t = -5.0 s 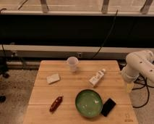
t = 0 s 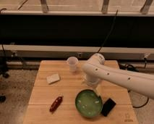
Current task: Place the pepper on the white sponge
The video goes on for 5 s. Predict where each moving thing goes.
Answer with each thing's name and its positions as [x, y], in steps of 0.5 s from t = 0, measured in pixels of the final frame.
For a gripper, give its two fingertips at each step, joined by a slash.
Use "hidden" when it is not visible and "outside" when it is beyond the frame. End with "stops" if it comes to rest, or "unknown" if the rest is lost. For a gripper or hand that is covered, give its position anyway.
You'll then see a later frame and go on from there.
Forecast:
robot's right gripper: [97, 95]/[82, 85] [92, 96]/[76, 87] [88, 96]/[72, 89] [86, 97]/[69, 90] [83, 97]/[67, 91] [81, 98]/[65, 92] [79, 99]/[62, 94] [78, 99]/[61, 95] [76, 100]/[59, 97] [75, 101]/[58, 98] [74, 102]/[57, 99]

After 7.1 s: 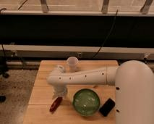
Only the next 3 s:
red pepper: [56, 104] [56, 104] [56, 104] [57, 105] [57, 106] [58, 106] [58, 107]
robot's right gripper: [71, 102]/[54, 101] [72, 100]/[55, 98] [68, 100]/[51, 98] [67, 102]/[50, 100] [67, 103]/[50, 101] [63, 104]/[55, 103] [60, 103]/[59, 103]

